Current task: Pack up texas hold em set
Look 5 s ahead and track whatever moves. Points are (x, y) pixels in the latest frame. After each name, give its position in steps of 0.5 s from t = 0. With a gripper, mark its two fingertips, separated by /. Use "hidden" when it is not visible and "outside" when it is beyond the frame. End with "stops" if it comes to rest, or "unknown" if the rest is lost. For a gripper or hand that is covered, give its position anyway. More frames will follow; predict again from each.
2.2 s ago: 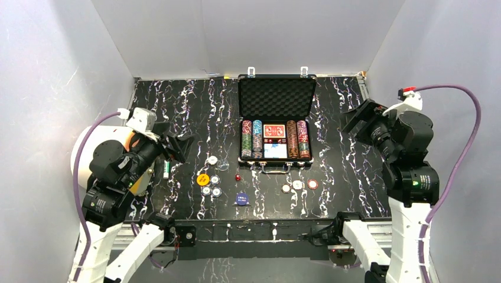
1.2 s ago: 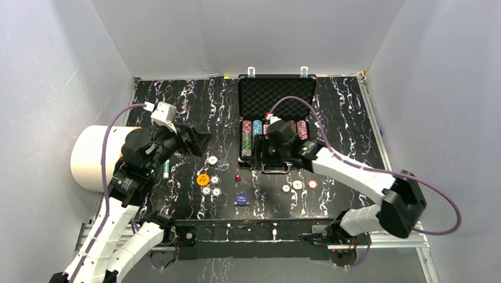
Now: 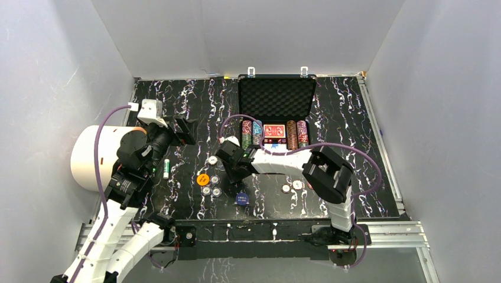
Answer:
robot's left gripper: (174, 115)/(199, 119) (173, 116)/(198, 119) (173, 116)/(198, 119) (176, 120)/(200, 122) (192, 130)/(214, 132) (196, 132)/(217, 134) (196, 132)/(217, 134) (196, 132)/(217, 134) (196, 132)/(217, 134) (199, 133)/(219, 136) (244, 123)/(254, 133)
robot's right gripper: (232, 179)/(240, 176) (234, 178)/(241, 175) (235, 177)/(238, 175) (249, 145)/(253, 144) (271, 140)/(275, 141) (275, 138)/(279, 138) (274, 137)/(278, 137) (274, 139)/(278, 139) (271, 139)/(279, 139) (271, 134)/(280, 134) (297, 136)/(308, 140)

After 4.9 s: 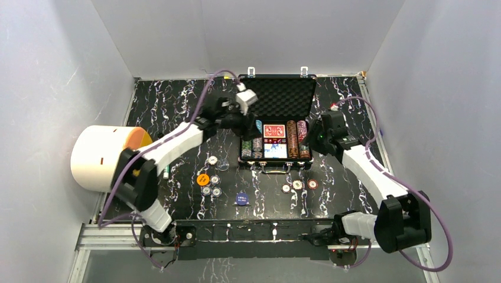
robot's left gripper: (255, 126)/(262, 135) (277, 127)/(281, 133) (276, 136)/(281, 141) (278, 139)/(281, 143) (277, 139)/(281, 144) (279, 132)/(286, 140) (276, 134)/(280, 139) (276, 134)/(280, 141) (259, 115)/(269, 123) (206, 121)/(225, 126) (205, 128)/(224, 133)
robot's right gripper: (302, 142)/(312, 147) (311, 149)/(320, 156) (311, 148)/(320, 155) (310, 148)/(319, 155) (310, 148)/(319, 155) (309, 148)/(318, 155) (308, 148)/(318, 155) (308, 149)/(317, 155) (292, 134)/(303, 135) (263, 131)/(271, 120) (271, 144)/(274, 136)

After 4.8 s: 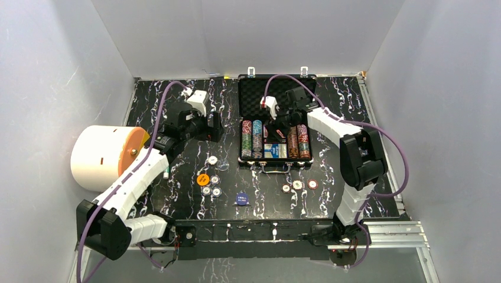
robot's left gripper: (206, 125)/(225, 130) (205, 128)/(224, 133) (204, 129)/(224, 134) (203, 130)/(223, 135) (203, 131)/(222, 136) (203, 131)/(222, 136) (202, 131)/(222, 137) (206, 133)/(225, 139) (259, 134)/(269, 139) (275, 140)/(277, 140) (275, 135)/(279, 136)
robot's right gripper: (267, 141)/(271, 130) (272, 147)/(274, 137) (272, 146)/(274, 134) (274, 145)/(275, 139) (273, 147)/(274, 138) (273, 147)/(273, 139) (272, 148)/(273, 138) (269, 131)/(275, 119) (293, 138)/(303, 141) (308, 147)/(316, 153) (307, 148)/(316, 153)

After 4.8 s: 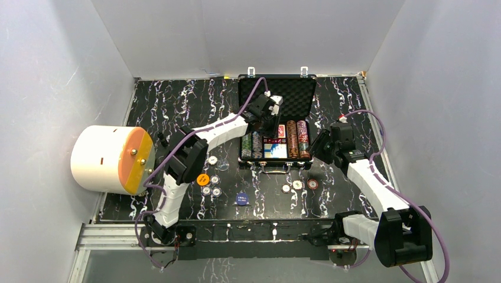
robot's left gripper: (275, 136)/(278, 136) (275, 139)/(275, 140) (274, 136)/(278, 138) (276, 137)/(283, 145) (280, 137)/(283, 143) (279, 140)/(283, 145) (278, 139)/(282, 146) (280, 133)/(286, 143) (276, 128)/(281, 134) (278, 130)/(280, 133) (275, 135)/(278, 138)

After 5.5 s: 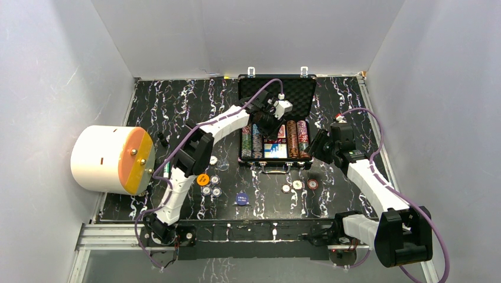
blue small blind button: (242, 199) (242, 199) (242, 199) (242, 199) (242, 199) (242, 199) (242, 199) (242, 199) hidden (246, 182) (246, 182)
robot's left gripper: (275, 136)/(277, 139) (275, 136)/(277, 138) (276, 129)/(281, 134) (231, 110)/(249, 118) (182, 112)/(208, 114) (171, 108)/(199, 107) (172, 108)/(200, 106) (174, 109)/(201, 107) stops
robot's right gripper: (305, 150)/(315, 154) (305, 150)/(315, 154) (306, 148)/(317, 153) (292, 145)/(306, 149) (244, 177)/(263, 171) (233, 198)/(253, 189) (229, 205)/(247, 194) (230, 206)/(246, 196) (231, 194)/(245, 186) (226, 171)/(240, 162) (240, 145)/(255, 140)

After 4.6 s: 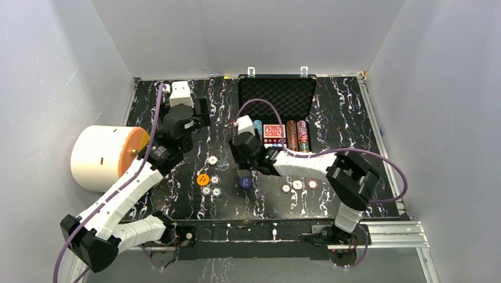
robot's left gripper: (176, 109)/(202, 107) (178, 110)/(204, 108) (180, 112)/(205, 110) (179, 113)/(204, 111) (180, 114)/(205, 112) (180, 113)/(205, 112) (170, 100)/(197, 100) (174, 105)/(201, 105) (175, 106)/(201, 106) (177, 110)/(203, 109) (191, 122)/(215, 122)
robot's right gripper: (236, 151)/(251, 145) (263, 133)/(279, 131) (266, 136)/(280, 133) (266, 134)/(280, 131) (264, 132)/(282, 129) (255, 130)/(274, 127) (235, 186)/(254, 177) (239, 187)/(254, 181) (240, 182)/(251, 178) (259, 142)/(271, 142) (276, 133)/(287, 134)

